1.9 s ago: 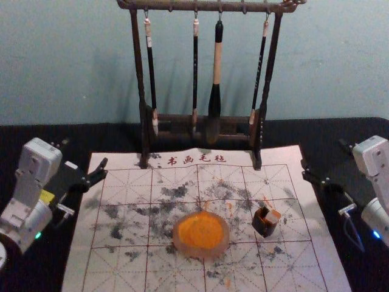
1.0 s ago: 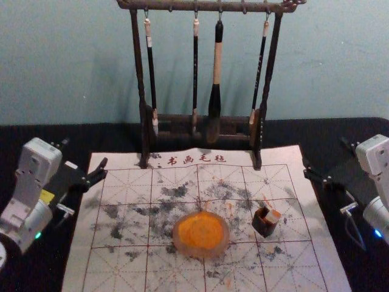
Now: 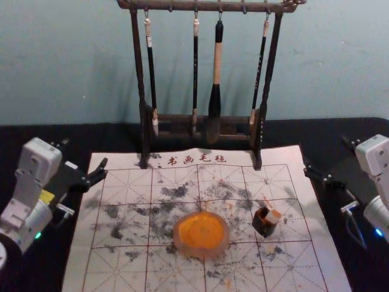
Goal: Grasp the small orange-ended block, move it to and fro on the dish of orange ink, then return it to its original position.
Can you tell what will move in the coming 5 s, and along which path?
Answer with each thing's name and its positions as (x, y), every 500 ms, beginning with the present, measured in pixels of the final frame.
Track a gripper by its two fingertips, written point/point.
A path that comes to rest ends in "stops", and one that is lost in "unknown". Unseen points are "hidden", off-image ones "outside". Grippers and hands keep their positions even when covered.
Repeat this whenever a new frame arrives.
robot's right gripper: (306, 157)/(342, 137) (305, 161)/(341, 138) (291, 197)/(321, 167) (274, 227)/(299, 195) (270, 229)/(293, 198) (267, 226)/(291, 197) (265, 226)/(287, 196) (263, 225)/(286, 197) (263, 225)/(286, 197) (265, 222)/(283, 199) (271, 215)/(278, 206)

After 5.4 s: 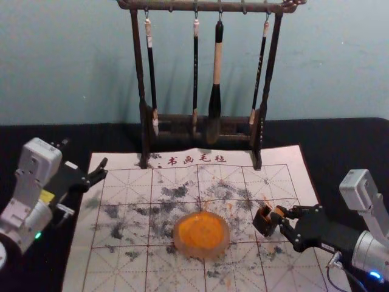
small orange-ended block: (271, 218) (271, 219) (271, 219) (272, 217) (274, 207) (262, 200) (238, 206) (222, 219) (212, 226) (207, 227) (206, 224)
robot's right gripper: (274, 213)/(277, 209) (274, 213)/(277, 209) (273, 214)/(276, 210) (274, 213)/(277, 209) (279, 204)/(282, 200) (267, 189)/(270, 185) (239, 201)/(242, 196) (221, 213)/(222, 208) (214, 222)/(215, 217) (206, 222)/(208, 217) (204, 217)/(205, 212)

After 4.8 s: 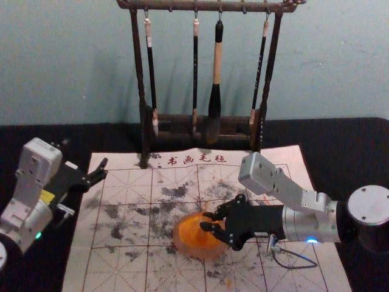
small orange-ended block: (204, 228) (209, 218) (208, 223) (206, 228) (208, 227) (211, 222) (211, 224) (207, 235) (211, 229) (216, 223) (213, 221)
robot's right gripper: (202, 222)/(204, 217) (209, 211)/(210, 206) (215, 216)/(217, 211) (207, 224)/(208, 218) (199, 221)/(201, 215) (205, 208)/(206, 204) (213, 218)/(214, 213) (205, 231)/(206, 226) (203, 216)/(205, 211) (213, 213)/(215, 208) (212, 223)/(213, 218)

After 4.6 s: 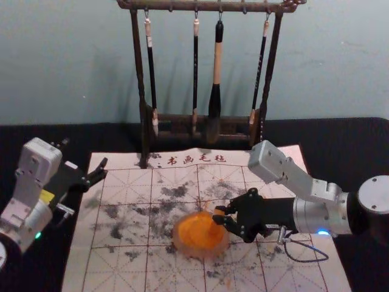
small orange-ended block: (216, 221) (212, 221) (208, 220) (211, 219) (218, 215) (235, 210) (258, 208) (273, 207) (274, 210) (273, 211) (271, 214)
robot's right gripper: (215, 215)/(216, 210) (209, 224)/(210, 219) (203, 217)/(204, 212) (209, 212)/(211, 207) (214, 211)/(215, 206) (241, 194)/(243, 189) (268, 197)/(270, 192) (275, 201)/(278, 196) (275, 202)/(278, 198) (273, 204)/(275, 200) (269, 209)/(271, 205)

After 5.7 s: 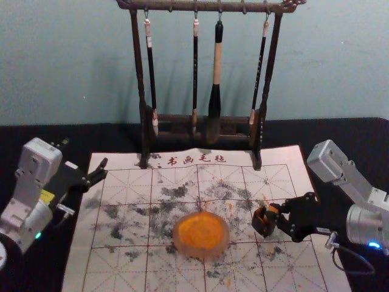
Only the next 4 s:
robot's right gripper: (268, 212)/(271, 208) (269, 212)/(271, 208) (263, 218)/(273, 202) (260, 225)/(277, 195) (265, 186)/(289, 157) (297, 186)/(330, 162) (303, 197)/(336, 176) stops

